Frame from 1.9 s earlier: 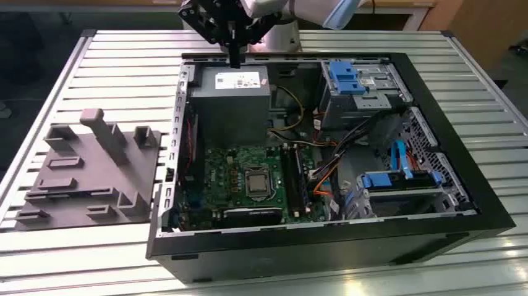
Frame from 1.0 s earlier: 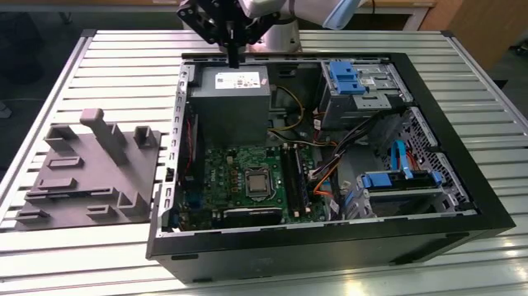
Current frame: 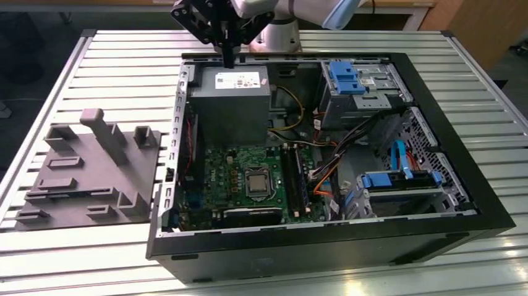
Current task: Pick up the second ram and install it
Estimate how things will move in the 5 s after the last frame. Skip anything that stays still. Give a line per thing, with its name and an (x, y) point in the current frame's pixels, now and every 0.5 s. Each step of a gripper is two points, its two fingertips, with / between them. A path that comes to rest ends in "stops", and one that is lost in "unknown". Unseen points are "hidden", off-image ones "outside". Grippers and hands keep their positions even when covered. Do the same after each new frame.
gripper: (231, 63)/(230, 63) (228, 63)/(227, 63) (225, 63)/(225, 63) (223, 63)/(222, 63) (220, 63)/(219, 63) (217, 63)/(216, 63) (213, 63)/(213, 63) (210, 63)/(209, 63) (207, 63)/(206, 63) (203, 63)/(202, 63) (200, 63)/(200, 63)

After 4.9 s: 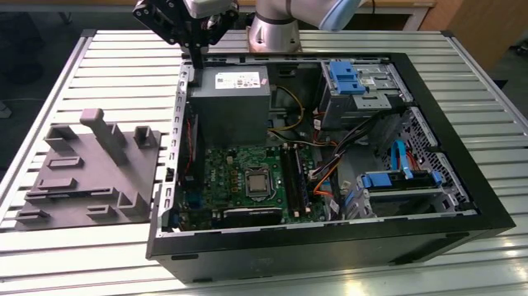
gripper: (201, 63)/(200, 63) (198, 63)/(197, 63) (194, 63)/(194, 63) (192, 64)/(191, 64) (188, 64)/(188, 64) (185, 64)/(185, 64) (181, 64)/(181, 64) (178, 64)/(178, 64) (175, 64)/(174, 64) (172, 64)/(171, 64) (168, 64)/(168, 64)

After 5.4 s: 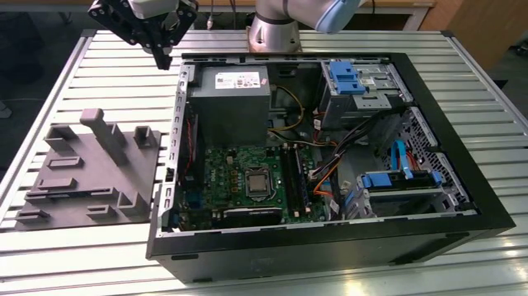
gripper: (166, 64)/(165, 64) (162, 64)/(162, 64) (158, 64)/(158, 64) (155, 64)/(154, 64) (151, 64)/(151, 64) (148, 64)/(147, 64) (142, 64)/(142, 64) (138, 65)/(137, 65) (134, 65)/(134, 65) (130, 65)/(130, 65) (125, 65)/(125, 65)

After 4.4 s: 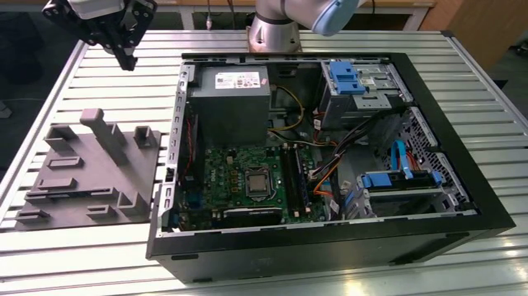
gripper: (131, 65)/(130, 65) (126, 65)/(126, 65) (121, 65)/(121, 65) (117, 65)/(116, 65) (113, 65)/(112, 65) (109, 65)/(108, 65) (105, 65)/(105, 65) (101, 66)/(101, 66) (97, 67)/(97, 67) (94, 68)/(94, 68) (92, 70)/(91, 70)

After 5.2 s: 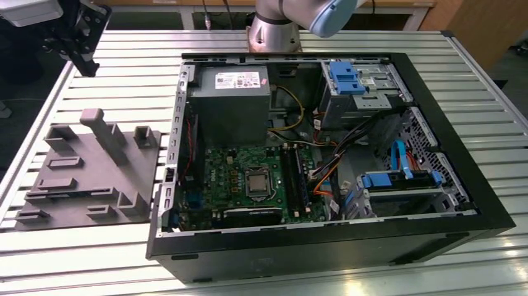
gripper: (91, 70)/(90, 70) (88, 71)/(88, 71) (86, 72)/(85, 72) (83, 72)/(83, 72) (81, 73)/(81, 73) (79, 74)/(78, 74) (76, 74)/(76, 74) (73, 75)/(73, 75) (70, 76)/(70, 76) (68, 77)/(67, 77) (65, 78)/(64, 78)

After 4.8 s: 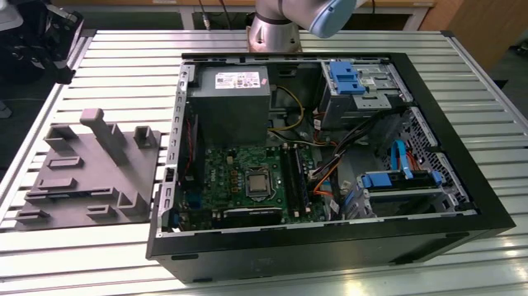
gripper: (66, 77)/(65, 77) (63, 78)/(63, 78) (60, 80)/(59, 80) (57, 81)/(56, 81) (54, 82)/(54, 82) (52, 85)/(51, 85) (49, 87)/(49, 87) (47, 90)/(47, 90) (46, 92)/(45, 92) (45, 95)/(44, 95) (44, 97)/(43, 97)

